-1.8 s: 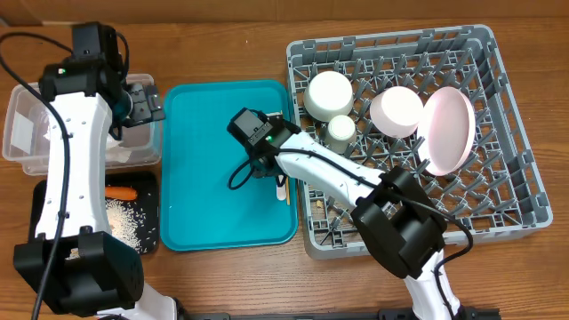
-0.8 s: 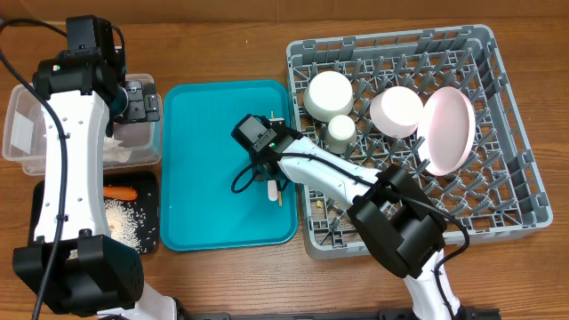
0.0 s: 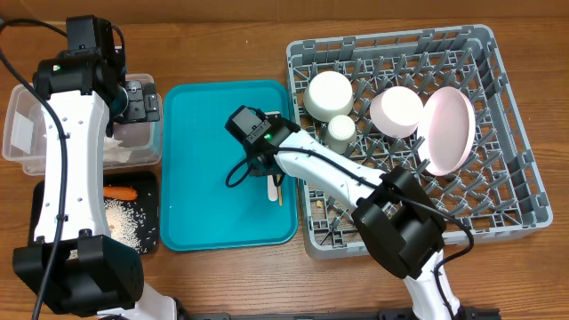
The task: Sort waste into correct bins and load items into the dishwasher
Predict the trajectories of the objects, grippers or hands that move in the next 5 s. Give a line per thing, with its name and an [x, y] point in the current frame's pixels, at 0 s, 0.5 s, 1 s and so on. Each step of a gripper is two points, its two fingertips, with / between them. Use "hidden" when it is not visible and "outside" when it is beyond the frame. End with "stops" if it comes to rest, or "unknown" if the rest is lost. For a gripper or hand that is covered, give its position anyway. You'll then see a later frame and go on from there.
pale pink plastic fork: [270, 160] [270, 160] [270, 160] [269, 160] [267, 160] [266, 160] [297, 156] [345, 158] [376, 162] [395, 170] [390, 177]
robot's right gripper: [266, 163]/[279, 160] [258, 163]/[270, 161] [261, 163]/[274, 161] [265, 168]/[275, 166] [268, 167]/[271, 166] [268, 166]/[271, 165] [300, 166]/[303, 165] [349, 167]/[353, 166] [386, 167]/[389, 166] [397, 169]/[398, 169] [392, 170]/[399, 169]

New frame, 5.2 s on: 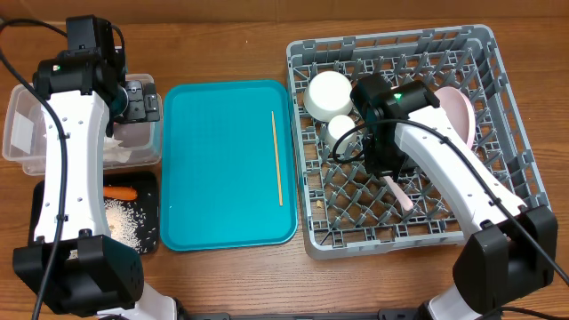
wooden chopstick: [276, 158] [276, 158] [276, 158] [275, 158] [270, 160] [269, 160] [270, 160] [268, 163] [261, 162] [281, 154] [365, 153]
robot's right gripper: [392, 170]/[398, 168] [345, 151]/[348, 151] [268, 153]/[273, 152] [268, 158]/[286, 157] [268, 164]/[279, 162] [270, 164]/[277, 163] [272, 164]/[273, 163] [271, 165]/[272, 165] [263, 171]/[263, 171] [283, 157]/[284, 157] [382, 154]/[382, 154]

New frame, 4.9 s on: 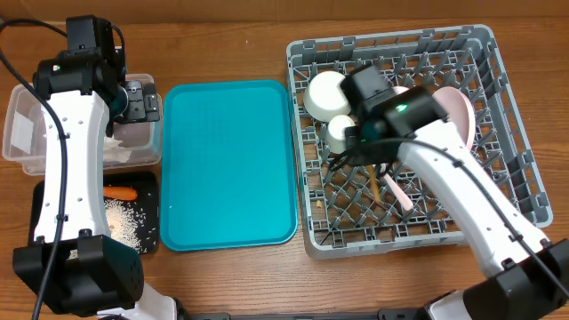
wooden chopstick: [361, 152] [383, 159] [387, 179] [385, 183] [382, 188] stops
robot's right gripper: [369, 153]/[369, 153] [387, 159]/[387, 159] [389, 176]/[389, 176] [388, 171]/[388, 171] [385, 172]/[396, 169] [373, 163]/[404, 157] [359, 153]/[405, 146] [360, 150]/[407, 142] [415, 115]/[481, 110] [454, 161]/[515, 160] [427, 172]/[475, 169]

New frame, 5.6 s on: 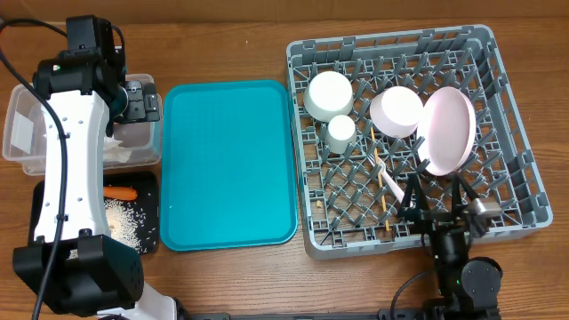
robot's left gripper: [98, 116]/[149, 111] [98, 116]/[149, 111] [98, 116]/[149, 111] [98, 116]/[149, 111] [85, 110]/[140, 103] [26, 151]/[105, 137] [89, 218]/[151, 207] [145, 181]/[196, 184] [145, 185]/[193, 185] [138, 191]/[186, 186] [139, 191]/[187, 187]
robot's right gripper: [409, 176]/[452, 173] [397, 184]/[445, 175] stops

